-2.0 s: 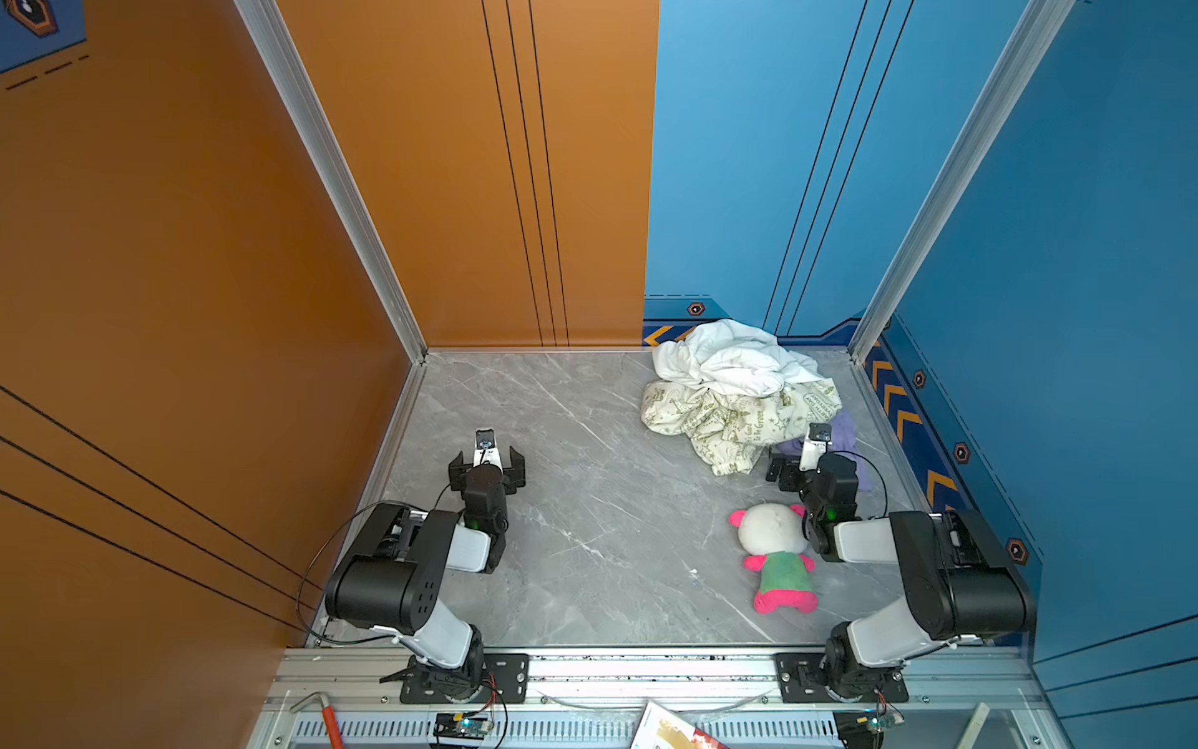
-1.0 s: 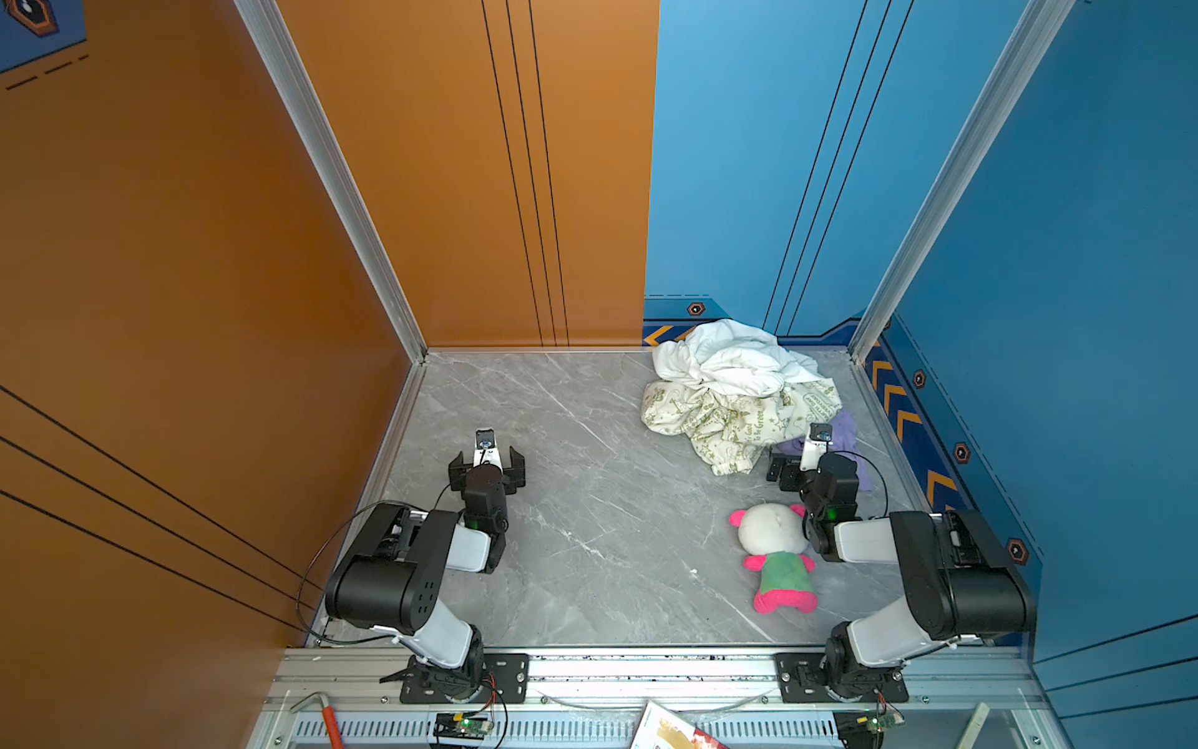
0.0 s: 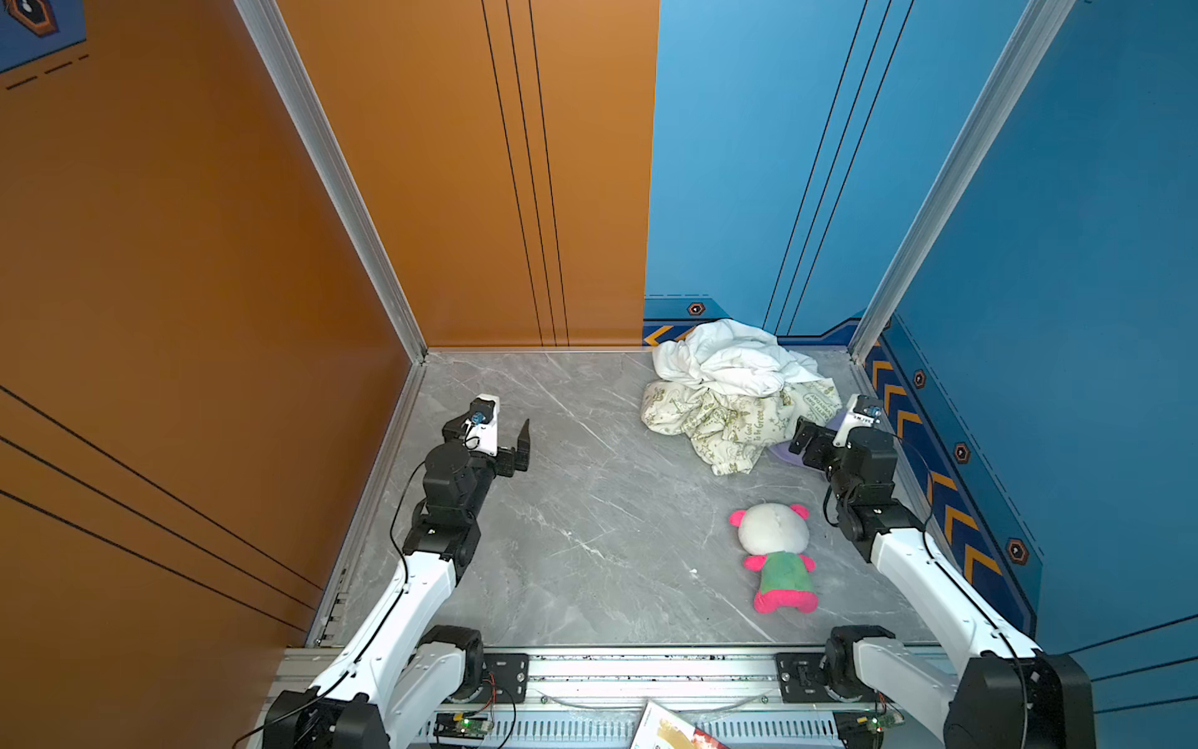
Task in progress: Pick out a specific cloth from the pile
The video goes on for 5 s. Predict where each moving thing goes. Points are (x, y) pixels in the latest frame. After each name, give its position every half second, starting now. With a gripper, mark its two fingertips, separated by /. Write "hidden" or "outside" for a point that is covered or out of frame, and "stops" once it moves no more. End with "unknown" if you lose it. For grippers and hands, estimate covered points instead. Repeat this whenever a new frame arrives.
purple cloth: (824, 444) (824, 444) (824, 444) (824, 444) (839, 430) (852, 397) (827, 377) (751, 407) (739, 434) stops
left gripper: (468, 412)/(528, 418) (489, 416)/(543, 434) stops
right gripper: (799, 418)/(846, 414) (829, 461)/(855, 444) (831, 466)/(854, 451) (837, 451)/(861, 437) (860, 411)/(878, 400) (889, 342)/(901, 332) (845, 267)/(854, 261) (682, 325)/(689, 319) (648, 390)/(663, 402) (742, 398)/(760, 399) (810, 404)/(832, 395)

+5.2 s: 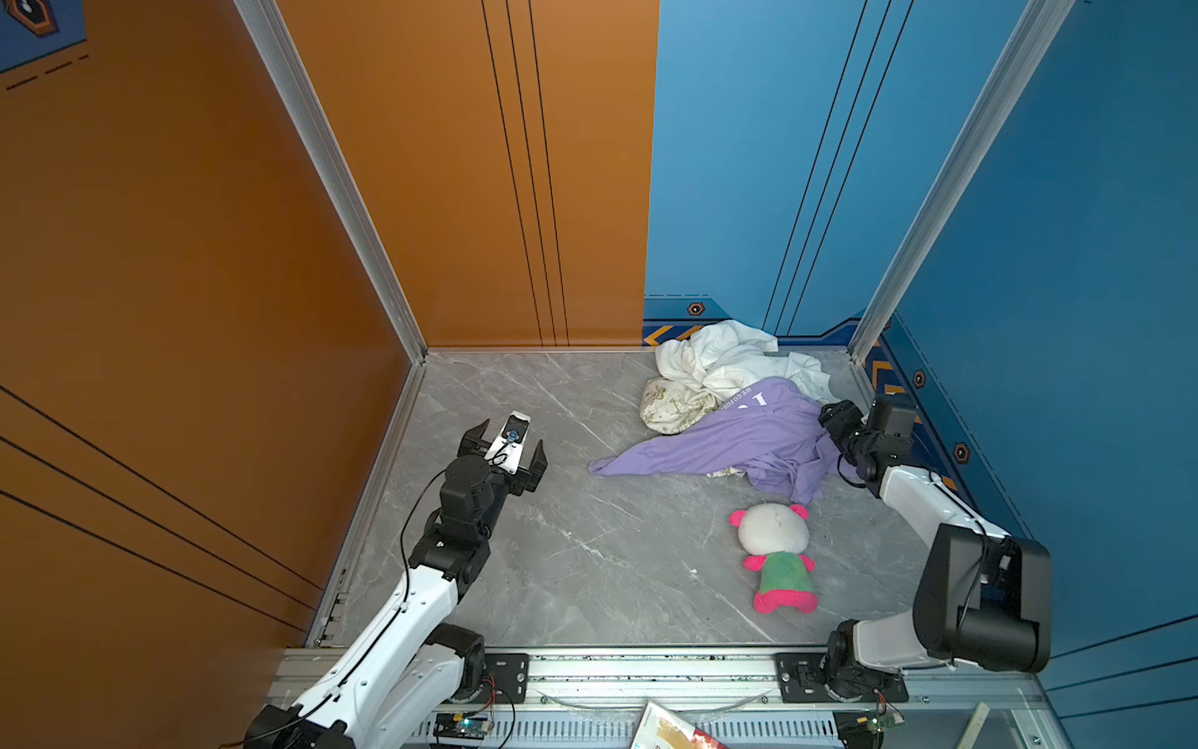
purple cloth: (741, 442) (741, 442) (766, 435) (783, 418) (769, 371) (656, 374) (563, 426) (567, 449) (567, 449) (567, 449) (557, 451)
left gripper: (489, 419)/(543, 438) (489, 419)/(543, 438) (489, 419)/(543, 438) (489, 419)/(543, 438) (489, 418)/(543, 438) (487, 418)/(542, 438) (486, 419)/(540, 438) (486, 421)/(537, 436) (497, 425)/(539, 433) (521, 431)/(541, 447) (519, 438)/(526, 454)
right gripper: (822, 410)/(844, 401) (820, 414)/(841, 403) (846, 389)/(856, 382) (837, 316)/(845, 309) (766, 223)/(773, 217) (650, 247)/(656, 242) (577, 351)/(584, 345) (594, 397)/(609, 397) (634, 388)/(654, 415) (667, 383)/(685, 420) (671, 380)/(686, 418)

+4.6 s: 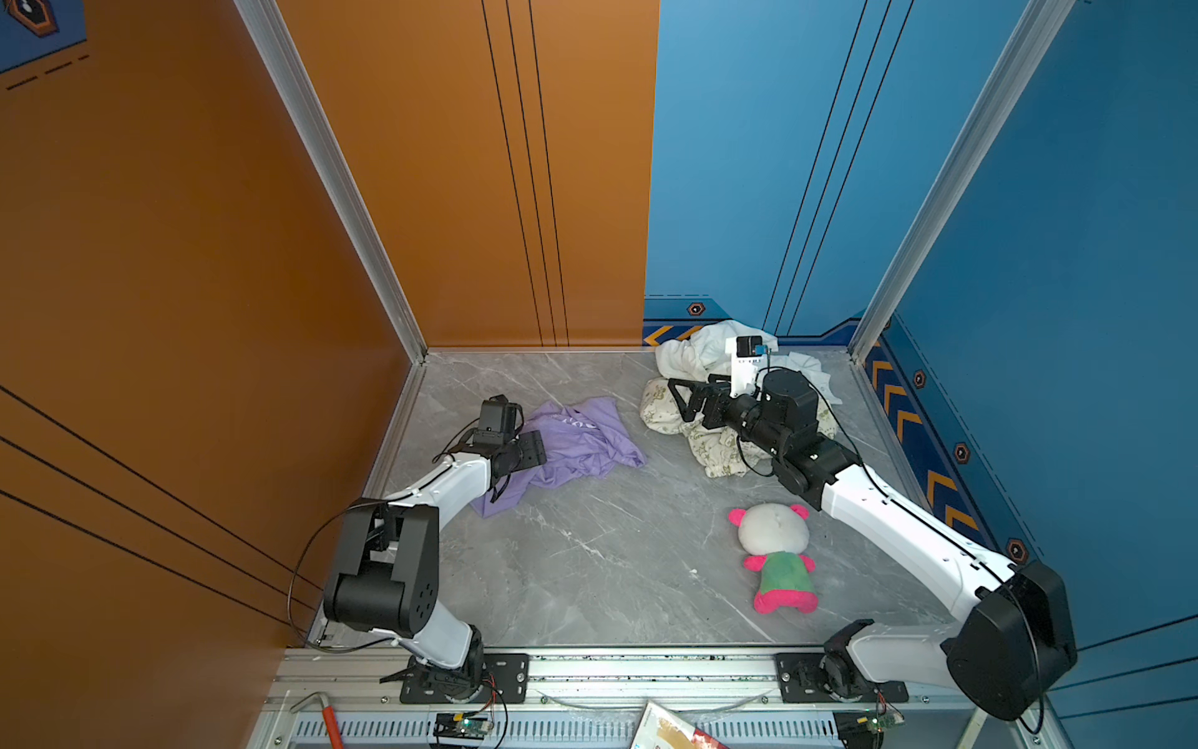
purple cloth: (567, 449) (554, 451) (518, 411) (527, 421) (528, 428) (526, 436) stops
left gripper: (530, 434)/(541, 457) (515, 439)/(521, 454) (497, 335)/(502, 343) (502, 382)/(508, 391) (508, 463)/(514, 474) (513, 434)/(526, 463) (528, 418)/(545, 440) (541, 434)/(556, 455) (497, 408)/(537, 413) (466, 435)/(515, 433) (448, 453)/(499, 446)
right gripper: (668, 380)/(685, 418) (672, 380)/(687, 418) (685, 369)/(698, 406) (690, 378)/(705, 417) (697, 383)/(712, 423) (694, 391)/(713, 433) (696, 395)/(717, 438) (694, 393)/(715, 436) (724, 395)/(734, 438) (769, 426)/(800, 443) (783, 449)/(828, 451)

